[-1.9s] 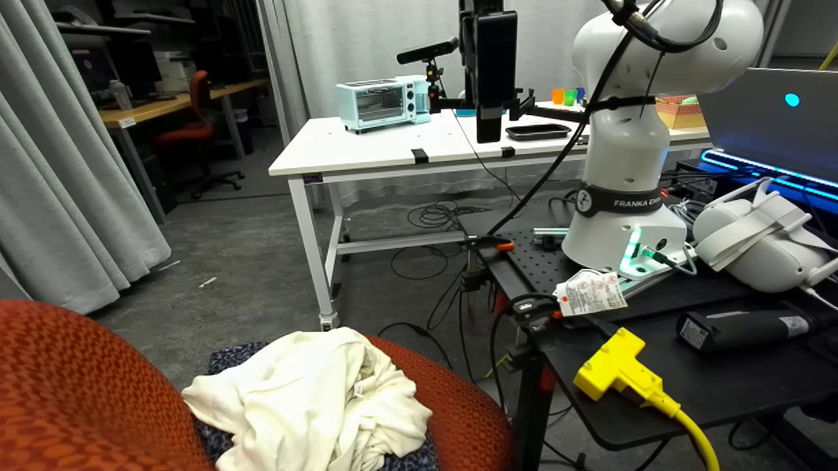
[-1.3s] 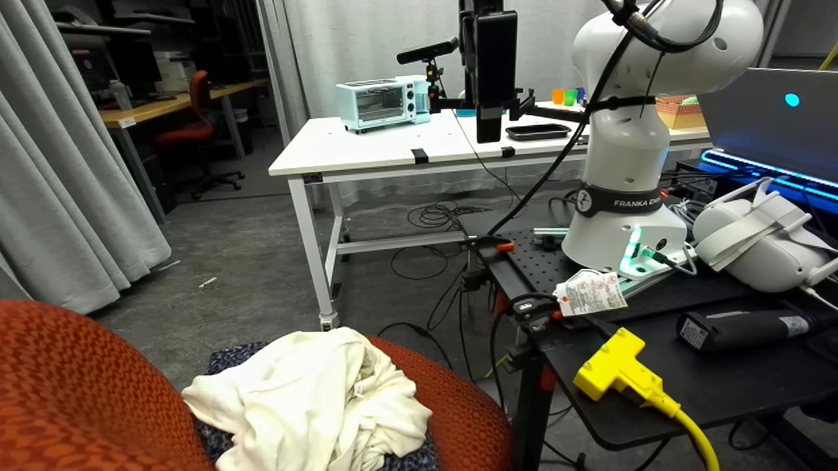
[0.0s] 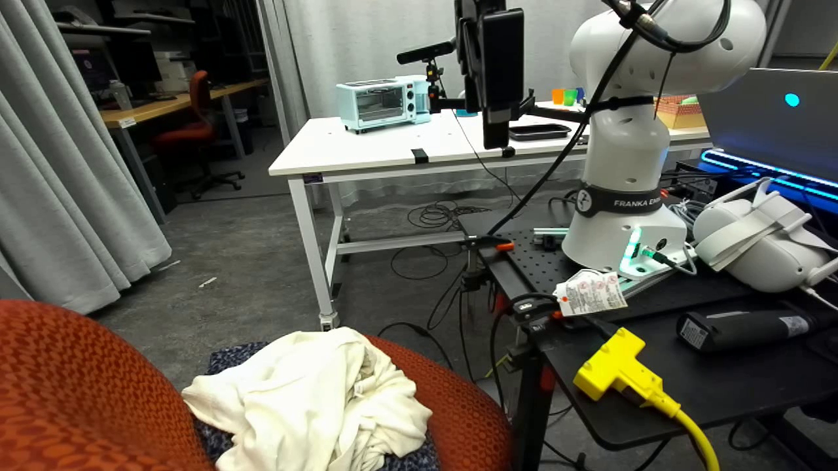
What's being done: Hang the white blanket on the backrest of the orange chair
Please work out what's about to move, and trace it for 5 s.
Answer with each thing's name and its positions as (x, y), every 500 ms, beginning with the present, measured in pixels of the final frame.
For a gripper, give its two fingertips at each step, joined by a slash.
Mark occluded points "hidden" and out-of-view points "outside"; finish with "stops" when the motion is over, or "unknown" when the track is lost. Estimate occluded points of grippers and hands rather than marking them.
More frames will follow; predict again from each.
gripper: (476, 110)/(494, 144) (476, 112)/(494, 146) (472, 112)/(489, 146) (462, 171)/(473, 216) (460, 171)/(471, 217) (462, 171)/(472, 217) (455, 166)/(466, 213) (455, 167)/(467, 213) (463, 167)/(477, 213) stops

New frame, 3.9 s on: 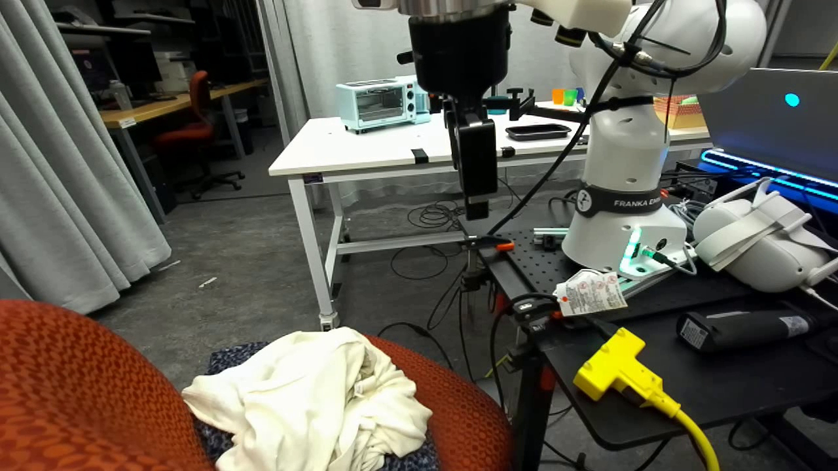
gripper: (462, 167)/(475, 213) (467, 166)/(481, 213) (467, 167)/(482, 214) (411, 167)/(413, 210) (357, 174)/(344, 212) (355, 182)/(347, 219) (313, 247)/(317, 283) (301, 260)/(308, 296) (292, 266)/(307, 300) (278, 343)/(301, 381) (265, 368)/(285, 405)

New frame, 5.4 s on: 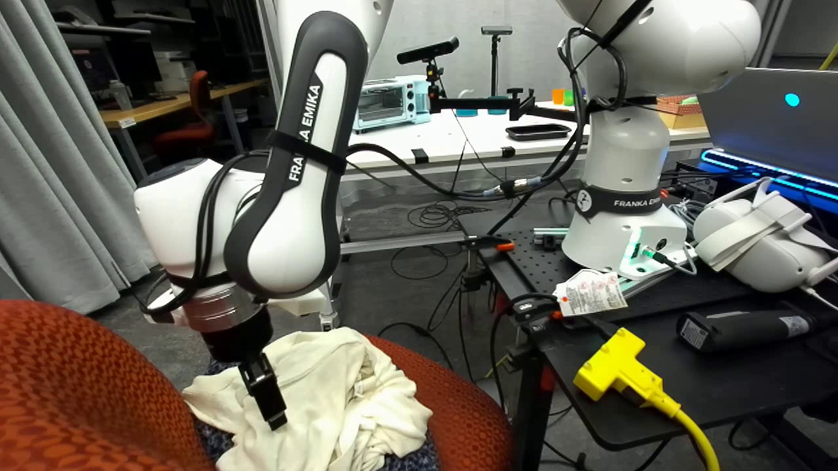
white blanket: (314, 403) (314, 403) (298, 392) (280, 379) (250, 353) (196, 302) (166, 296) (152, 321) (148, 354) (144, 388) (177, 410)
gripper: (261, 385)/(280, 423) (263, 403)/(274, 426) (261, 410)/(262, 413) (219, 350)/(219, 352) (115, 186)/(114, 187) outside outside outside stops

